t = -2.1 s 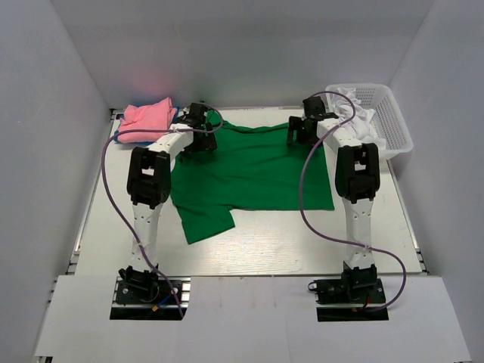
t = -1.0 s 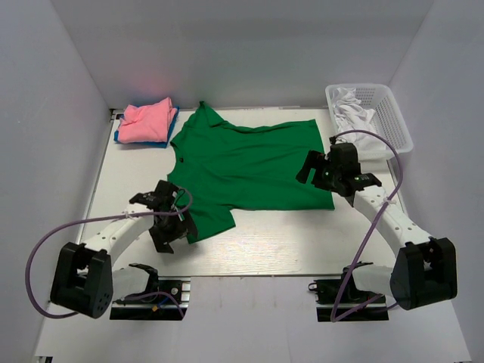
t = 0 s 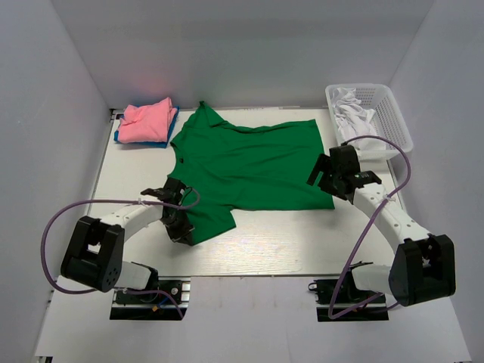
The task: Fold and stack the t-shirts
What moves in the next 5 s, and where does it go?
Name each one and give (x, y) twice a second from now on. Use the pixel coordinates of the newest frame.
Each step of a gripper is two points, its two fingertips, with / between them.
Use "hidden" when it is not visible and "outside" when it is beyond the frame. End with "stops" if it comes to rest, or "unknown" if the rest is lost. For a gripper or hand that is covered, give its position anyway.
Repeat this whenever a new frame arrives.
green t-shirt: (243, 172) (243, 172) (243, 173) (242, 175) (244, 183) (248, 178) (247, 170) (244, 166) stops
robot's left gripper: (193, 243)/(193, 243) (192, 245)/(192, 245) (192, 247)/(192, 247) (191, 249)/(191, 249) (191, 254)/(191, 254) (209, 190)/(209, 190) (196, 156)/(196, 156) (192, 142)/(192, 142) (190, 141)/(190, 141) (181, 144)/(200, 134) (192, 175)/(210, 163)
robot's right gripper: (310, 181)/(332, 191) (319, 193)/(340, 205) (323, 201)/(343, 214) (332, 209)/(332, 209) (332, 222)/(332, 222) (327, 201)/(327, 201) (329, 182)/(329, 182) (328, 167)/(328, 167) (324, 160)/(325, 160) (303, 155)/(324, 162) (269, 172)/(288, 176)

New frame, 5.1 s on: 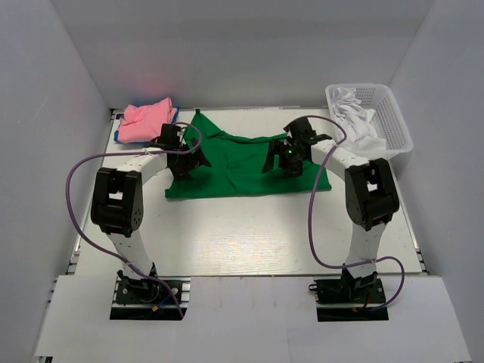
green t-shirt: (243, 164) (243, 164) (242, 164) (242, 164) (240, 170) (240, 207) stops
robot's left gripper: (193, 177)/(210, 166) (190, 183)/(208, 171) (185, 182)/(204, 170) (190, 177)/(208, 166) (188, 193)/(206, 181) (175, 221)/(196, 207) (179, 149)/(199, 139) (181, 151)/(197, 144) (191, 150)/(191, 150) stops
robot's right gripper: (264, 171)/(282, 176) (271, 160)/(289, 168) (294, 152)/(313, 159) (294, 161)/(313, 167) (294, 177)/(312, 184) (298, 210)/(319, 217) (297, 163)/(317, 169) (297, 162)/(318, 168) (300, 165)/(321, 172) (303, 154)/(323, 161) (304, 158)/(322, 163)

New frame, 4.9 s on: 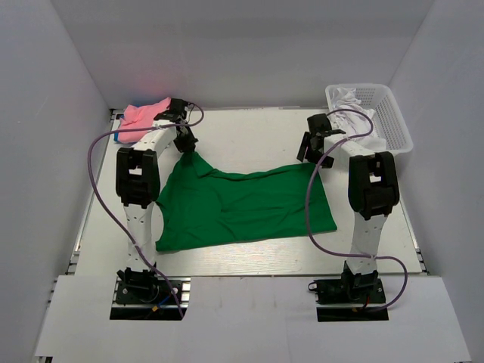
green t-shirt: (240, 207) (240, 207) (240, 207) (243, 208) (248, 215) (247, 216) (246, 217) (245, 217) (246, 203) (246, 179) (244, 177)
robot's left gripper: (193, 151)/(193, 151) (193, 155)/(193, 155) (191, 152)/(191, 152) (186, 170)/(186, 170) (182, 217)/(182, 217) (182, 239)/(182, 239) (169, 240)/(191, 225) (178, 224)/(198, 210) (184, 200)/(204, 188) (217, 123)/(229, 112) (245, 119)/(257, 110)
robot's right gripper: (304, 161)/(323, 166) (306, 160)/(319, 164) (313, 161)/(313, 161) (318, 163)/(318, 163) (322, 164)/(322, 164) (323, 172)/(323, 172) (322, 183)/(344, 190) (292, 168)/(312, 173) (284, 200)/(304, 202) (255, 254)/(270, 241) (246, 260)/(257, 244)

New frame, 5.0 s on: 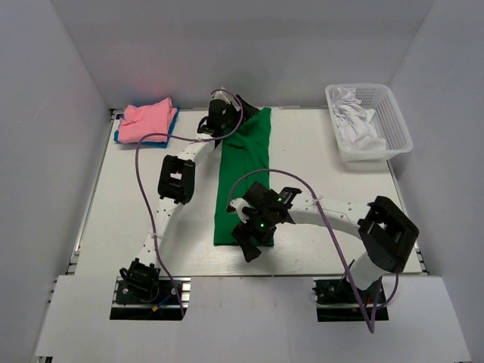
green t-shirt: (244, 177) (244, 177) (244, 177) (244, 177) (245, 175) (245, 164) (245, 152) stops
robot's left gripper: (245, 119)/(257, 110) (227, 78)/(246, 70) (197, 238)/(218, 229) (211, 250)/(224, 245) (222, 243)/(222, 243) (229, 197)/(229, 197) (227, 155)/(227, 155) (229, 151)/(232, 150) (208, 133)/(228, 126) (211, 144)/(228, 139) (219, 150)/(222, 149)
robot's right gripper: (246, 260)/(257, 243) (250, 232)/(269, 222) (256, 238)/(277, 234) (261, 243)/(279, 242) (268, 244)/(268, 244) (260, 199)/(260, 199) (266, 156)/(266, 156) (261, 159)/(263, 159) (262, 133)/(280, 139) (257, 144)/(274, 145) (259, 146)/(270, 146)

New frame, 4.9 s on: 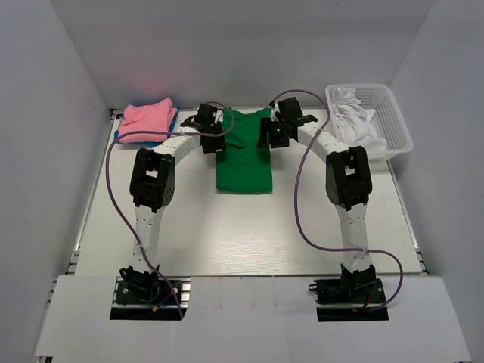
robot's left gripper: (216, 151)/(225, 148) (221, 150)/(221, 150) (218, 153)/(223, 151) (215, 153)/(222, 151) (219, 155)/(219, 155) (219, 145)/(219, 145) (223, 143)/(223, 143) (211, 145)/(231, 139) (221, 166)/(240, 161) (231, 188)/(247, 182) (227, 187)/(245, 182)
robot's right gripper: (258, 146)/(271, 146) (259, 147)/(270, 147) (264, 146)/(264, 146) (263, 147)/(263, 147) (263, 147)/(263, 147) (265, 142)/(265, 142) (267, 140)/(267, 140) (261, 144)/(279, 145) (259, 167)/(276, 170) (251, 180)/(265, 185) (253, 181)/(266, 185)

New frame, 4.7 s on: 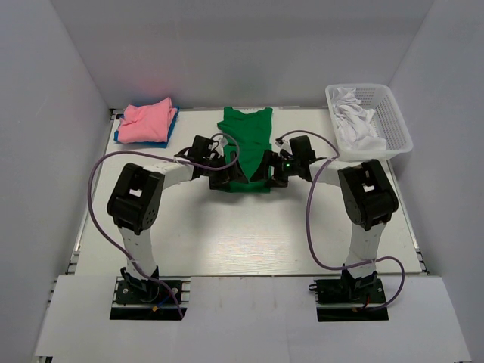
green t-shirt: (245, 152) (245, 152) (245, 152) (245, 152) (246, 152) (248, 177) (248, 189) (250, 189) (250, 186) (247, 183) (245, 181)
robot's left gripper: (230, 188)/(247, 182) (225, 184)/(243, 179) (210, 179)/(230, 174) (218, 189)/(220, 188) (221, 188)/(221, 188) (219, 202)/(220, 202) (224, 187)/(224, 187) (226, 178)/(227, 178) (223, 170)/(223, 170) (213, 164)/(221, 161) (210, 143)/(227, 135)
robot's right gripper: (251, 180)/(264, 185) (254, 181)/(268, 184) (263, 184)/(280, 187) (259, 186)/(272, 189) (265, 191)/(265, 191) (278, 206)/(278, 206) (280, 189)/(280, 189) (279, 177)/(279, 177) (275, 162)/(275, 162) (264, 151)/(272, 154) (261, 141)/(277, 144)

